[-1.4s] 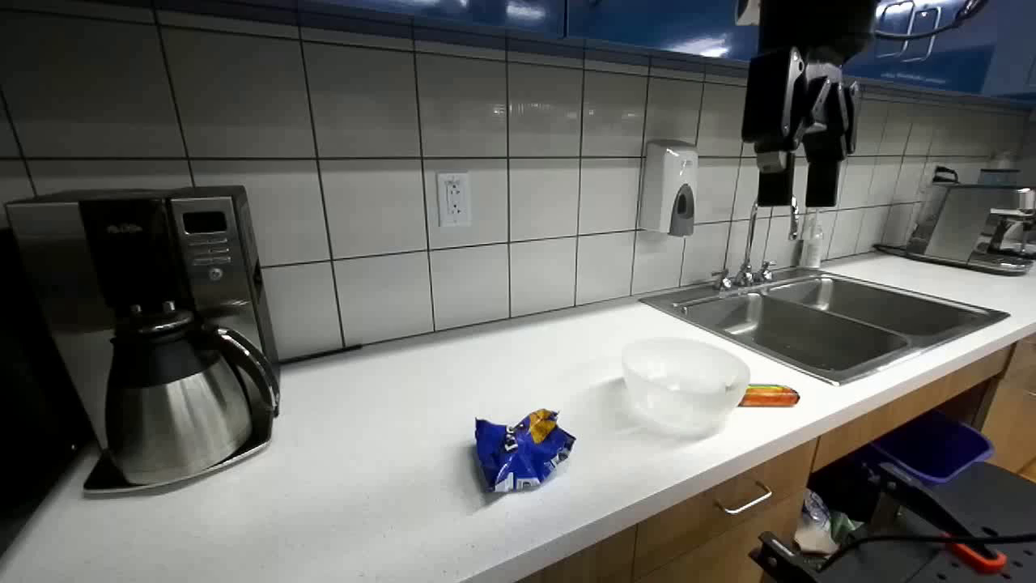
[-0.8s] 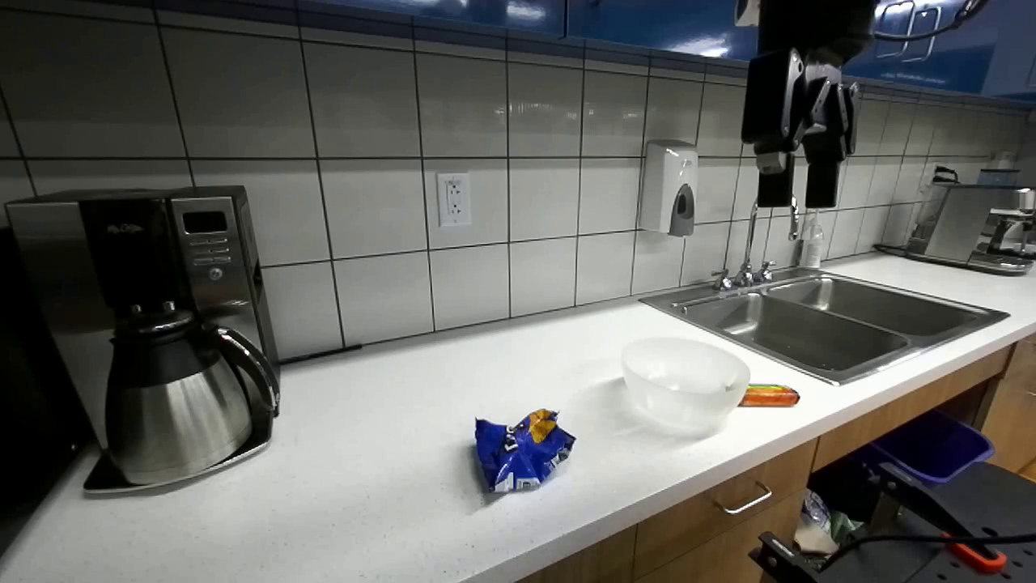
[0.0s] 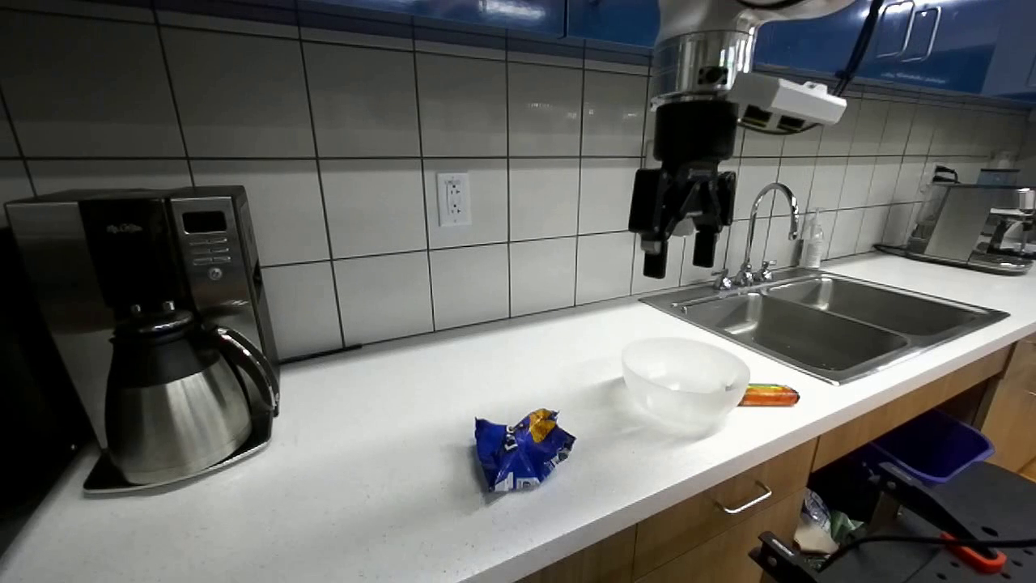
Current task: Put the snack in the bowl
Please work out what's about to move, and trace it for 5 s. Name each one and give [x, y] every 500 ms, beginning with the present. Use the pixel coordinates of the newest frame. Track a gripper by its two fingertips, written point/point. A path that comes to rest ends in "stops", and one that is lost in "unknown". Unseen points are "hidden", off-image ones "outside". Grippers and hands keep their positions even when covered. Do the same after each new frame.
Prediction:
blue snack bag: [523, 452] [523, 452] [523, 452] [523, 452] [523, 452] [523, 452] [523, 452] [525, 450] [525, 447] [517, 436] [526, 403]
gripper: [700, 267]/[656, 277] [650, 298]/[601, 311] [619, 335]/[563, 350] [599, 368]/[540, 386] [581, 385]/[522, 404] [565, 404]/[507, 423] [553, 421]/[495, 441] [549, 429]/[496, 448] [531, 435]/[511, 442] [515, 424]/[514, 424] [523, 399]/[523, 399]

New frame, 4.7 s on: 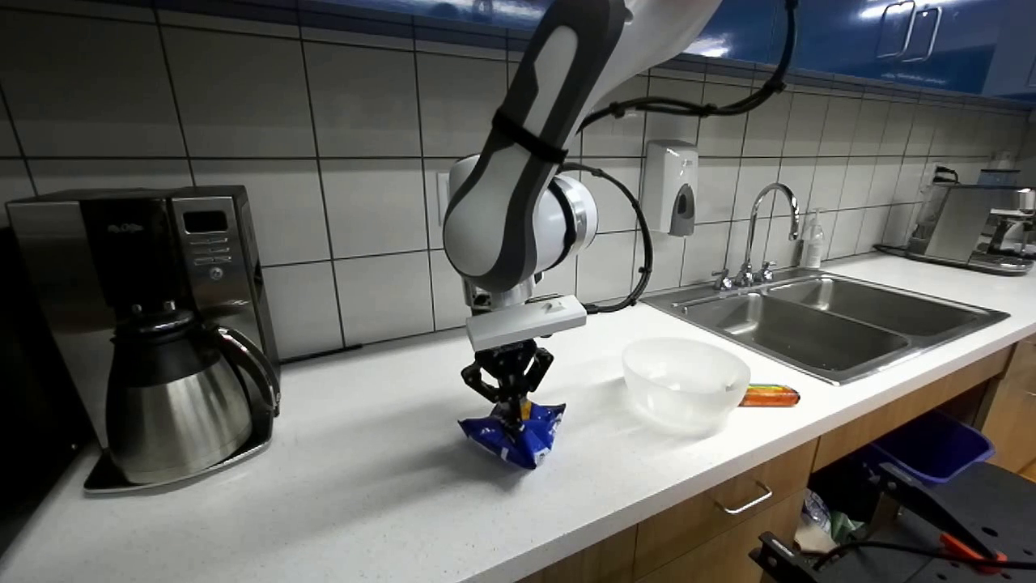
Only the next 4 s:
blue snack bag: [515, 432] [532, 388] [582, 351] [634, 324] [673, 340] [687, 367] [688, 387] stops
gripper: [516, 421]/[515, 421] [533, 379]/[532, 380] [579, 321]/[578, 321] [638, 310]/[638, 310] [679, 327]/[678, 327] [687, 358]/[686, 358] [691, 357]/[672, 363] [694, 282]/[650, 296] [698, 268]/[652, 283]

